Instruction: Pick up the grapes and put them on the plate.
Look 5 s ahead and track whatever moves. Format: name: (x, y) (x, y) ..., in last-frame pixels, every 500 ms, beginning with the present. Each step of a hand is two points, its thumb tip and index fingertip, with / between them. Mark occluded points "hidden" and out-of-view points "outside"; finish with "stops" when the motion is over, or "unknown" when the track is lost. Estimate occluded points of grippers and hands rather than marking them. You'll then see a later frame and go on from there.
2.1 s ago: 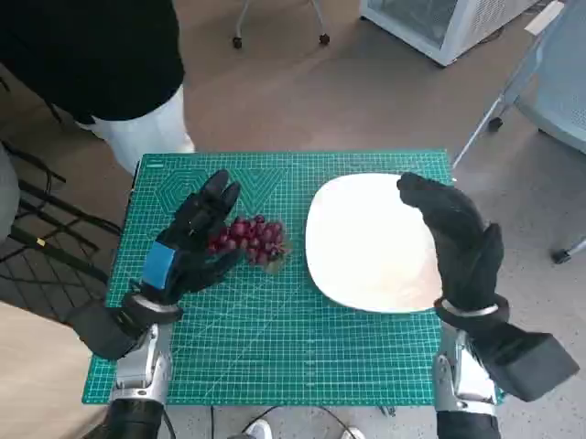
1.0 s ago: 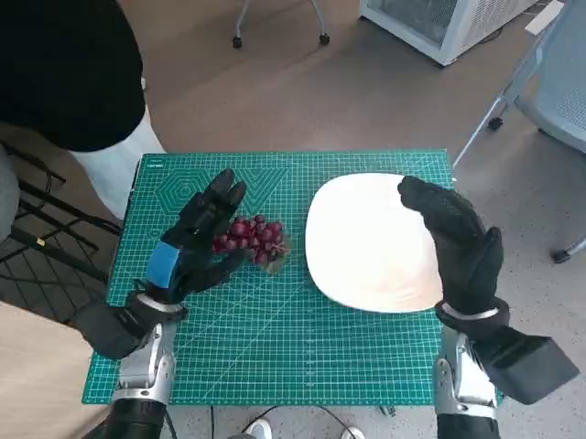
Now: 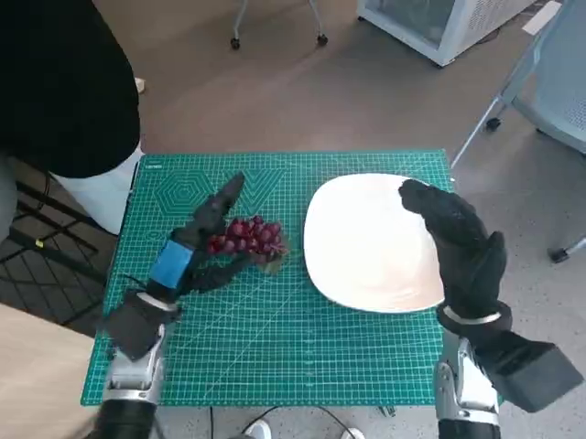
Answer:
left black-gloved robot hand: (250, 258)/(241, 175) (252, 260)/(251, 183) (254, 262)/(261, 191) (255, 263)/(267, 196) (254, 262)/(269, 195) (253, 259)/(271, 195) (253, 257)/(273, 197) (254, 254)/(275, 198) (255, 251)/(274, 204) stops

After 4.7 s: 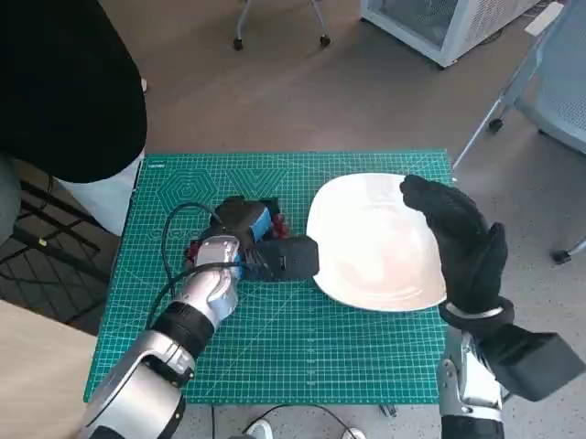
bunch of red grapes: (242, 239) (242, 238) (241, 238) (239, 236) (239, 225) (239, 215) (242, 211) (287, 200) (346, 190) (371, 192) (378, 199)
left black-gloved robot hand: (255, 249)/(275, 205) (255, 248)/(275, 205) (254, 248)/(275, 205) (252, 247)/(273, 205) (249, 240)/(269, 194) (246, 233)/(266, 180) (247, 230)/(268, 175) (291, 216)/(316, 160) (351, 204)/(379, 148) (379, 207)/(409, 151) (387, 213)/(418, 158)
right black-gloved robot hand: (498, 224)/(407, 178) (499, 223)/(409, 176) (499, 223)/(409, 176) (499, 222)/(408, 174) (499, 221)/(408, 173) (499, 221)/(408, 173) (499, 221)/(409, 173) (508, 222)/(417, 172) (534, 228)/(439, 173) (550, 236)/(454, 176) (555, 242)/(461, 179)

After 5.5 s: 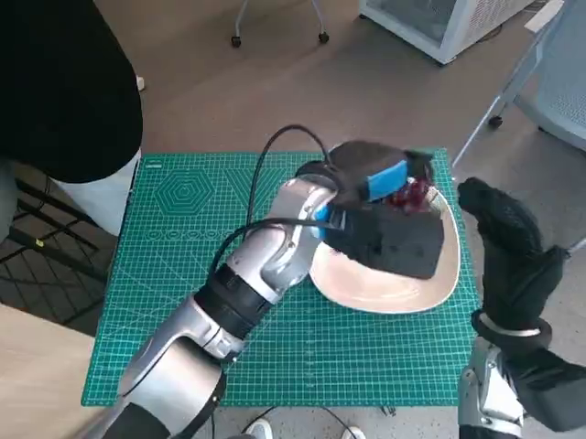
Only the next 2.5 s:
bunch of red grapes: (385, 205) (382, 223) (379, 241) (382, 246) stops
left black-gloved robot hand: (396, 219)/(428, 165) (380, 214)/(404, 148) (365, 209)/(381, 131) (291, 200)/(288, 120) (245, 210)/(233, 128) (231, 222)/(217, 140)
right black-gloved robot hand: (559, 248)/(467, 182) (550, 245)/(459, 181) (540, 241)/(450, 179) (530, 236)/(440, 176) (514, 229)/(425, 172) (502, 224)/(413, 172)

